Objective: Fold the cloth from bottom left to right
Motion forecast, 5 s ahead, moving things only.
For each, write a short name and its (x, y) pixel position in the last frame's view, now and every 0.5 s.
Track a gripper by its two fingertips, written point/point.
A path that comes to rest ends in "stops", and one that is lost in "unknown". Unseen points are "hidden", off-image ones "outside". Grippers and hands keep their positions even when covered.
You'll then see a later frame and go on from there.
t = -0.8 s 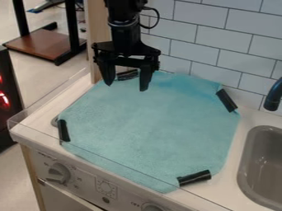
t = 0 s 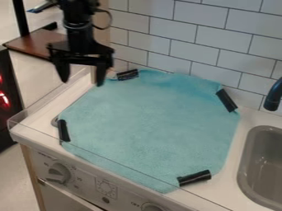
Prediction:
turquoise cloth with black tabs: (151, 127) (151, 127) (151, 127) (151, 127) (151, 127) (149, 127) (150, 126) (157, 126) (163, 125) (166, 124) (168, 123)
black robot gripper: (64, 82)/(100, 86) (44, 96)/(79, 100) (32, 111)/(66, 115) (39, 120)/(68, 123) (50, 126)/(68, 128) (57, 123)/(64, 124) (59, 108)/(65, 108) (93, 94)/(99, 94) (134, 95)/(141, 95) (152, 104)/(159, 104) (154, 114)/(164, 113)

